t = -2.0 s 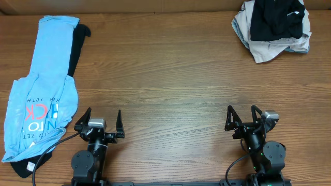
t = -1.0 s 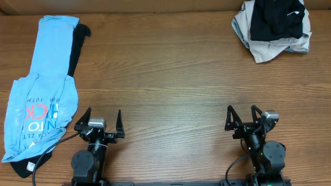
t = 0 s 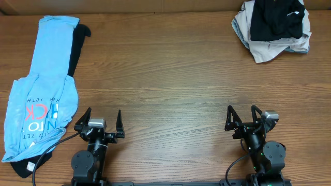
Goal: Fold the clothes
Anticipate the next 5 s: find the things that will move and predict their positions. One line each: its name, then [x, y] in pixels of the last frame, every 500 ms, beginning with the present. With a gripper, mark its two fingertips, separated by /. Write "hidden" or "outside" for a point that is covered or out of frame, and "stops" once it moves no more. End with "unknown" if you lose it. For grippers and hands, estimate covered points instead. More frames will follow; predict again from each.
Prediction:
light blue printed T-shirt: [42, 92] [42, 92] [42, 92] [42, 92] [42, 92] [42, 92] [42, 92] [42, 87] [59, 68] [107, 44] [141, 45]
robot's left gripper: [90, 108]/[119, 110] [90, 108]/[118, 110] [91, 106]/[120, 110] [84, 95]/[116, 100] [90, 86]/[117, 90] [65, 101]/[86, 95] [74, 106]/[83, 103] [78, 104]/[78, 104] [80, 42]/[80, 42] outside outside
robot's right gripper: [229, 107]/[252, 107] [229, 106]/[252, 106] [227, 106]/[251, 101] [226, 93]/[253, 87] [212, 80]/[235, 79] [206, 85]/[225, 85] [207, 85]/[224, 84] [208, 84]/[222, 84] [206, 84]/[217, 84] [205, 82]/[216, 81] [196, 78]/[209, 74]

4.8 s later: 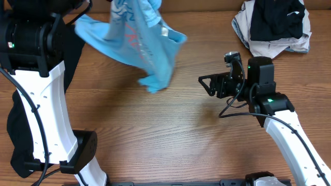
light blue printed T-shirt: [139, 41] [144, 51] [148, 54] [149, 55] [141, 60] [127, 68] [137, 103] [139, 88] [146, 90] [147, 99] [147, 101]
robot's left gripper: outside outside outside outside outside outside outside [12, 2]/[12, 2] outside [87, 5]/[112, 5] [96, 17]/[126, 20]
robot's right gripper: [199, 79]/[211, 77] [183, 80]/[196, 73] [164, 80]/[180, 70] [169, 69]/[169, 69] [229, 60]/[229, 60] [257, 70]/[257, 70] [281, 71]/[281, 71] [257, 50]/[257, 50] [222, 34]/[222, 34] [208, 31]/[233, 30] [230, 46]/[260, 48]

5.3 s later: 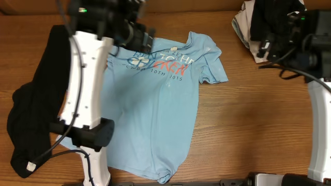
light blue printed T-shirt: [147, 101] [147, 101] [147, 101] [147, 101] [147, 101] [148, 101] [153, 101] [162, 99] [161, 90] [154, 85] [152, 84]
robot's left gripper: [126, 38]/[153, 45] [156, 71]/[179, 80] [159, 62]/[181, 69] [142, 64]/[164, 68] [141, 67]/[163, 71] [140, 68]/[162, 73] [133, 82]/[156, 87] [130, 98]/[152, 102] [119, 62]/[140, 66] [109, 49]/[132, 54] [138, 59]/[156, 66]
robot's right gripper: [260, 49]/[289, 60] [263, 50]/[291, 62] [245, 44]/[265, 50] [225, 64]/[237, 67] [218, 73]/[230, 74] [227, 78]/[228, 79] [266, 99]/[266, 99] [278, 103]/[278, 103] [267, 94]/[267, 94] [256, 89]/[256, 89] [254, 85]/[254, 85]

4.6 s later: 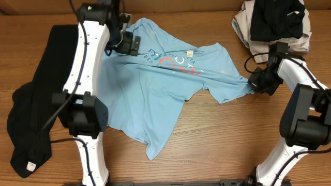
light blue printed T-shirt: [152, 84] [152, 84] [152, 84] [152, 84] [152, 84] [152, 84] [153, 88] [154, 96] [155, 104] [163, 146] [173, 94]
robot's left gripper: [115, 47]/[138, 52] [141, 60]/[159, 67] [150, 113]/[169, 123] [148, 150]/[161, 153] [146, 155]/[159, 157] [153, 150]/[154, 151] [151, 118]/[151, 118] [82, 45]/[82, 45] outside outside [39, 23]/[39, 23]
robot's right gripper: [254, 89]/[255, 89] [254, 85]/[255, 85] [255, 84]/[256, 84] [255, 85]/[255, 85] [255, 85]/[255, 85] [255, 85]/[255, 85] [260, 75]/[260, 76] [290, 60]/[290, 60] outside outside [317, 19]/[317, 19]

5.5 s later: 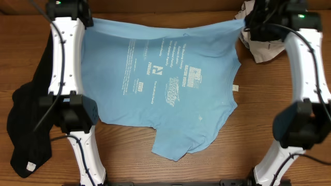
light blue printed T-shirt: [161, 84] [161, 90] [161, 96] stops
robot's left gripper: [72, 23]/[72, 23] [69, 42]/[69, 42] [73, 51]/[73, 51] [76, 61]/[87, 61] [73, 61]/[93, 60] [58, 57]/[86, 53] [58, 115]/[75, 105] [59, 124]/[69, 116] [62, 123]/[70, 116] [64, 122]/[73, 115] [62, 120]/[71, 113]
robot's right gripper: [244, 23]/[245, 23] [241, 43]/[241, 43] [240, 59]/[240, 59] [233, 82]/[236, 84] [233, 79]/[239, 81] [230, 86]/[239, 88] [218, 99]/[228, 100] [207, 98]/[217, 99] [204, 98]/[214, 99] stops

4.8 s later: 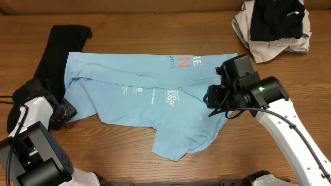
light blue printed T-shirt: [159, 98] [159, 98] [159, 98] [159, 98] [159, 98] [159, 97] [157, 95] [155, 94] [153, 89] [153, 84] [155, 82]
robot's left gripper: [63, 121]/[72, 114] [63, 120]/[72, 114] [67, 120]/[73, 115] [69, 117]/[69, 117] [61, 101]/[61, 101] [62, 102]/[62, 102] [61, 103]/[61, 103] [51, 94]/[51, 94] [46, 90]/[46, 90] [66, 77]/[66, 77] [74, 82]/[74, 82]
robot's right gripper: [204, 101]/[215, 102] [204, 99]/[214, 100] [204, 99]/[214, 100] [201, 110]/[211, 110] [180, 143]/[190, 140] [183, 152]/[195, 150] [192, 150]/[192, 150] [203, 142]/[203, 142] [209, 111]/[210, 111] [202, 68]/[202, 68] [211, 62]/[211, 62]

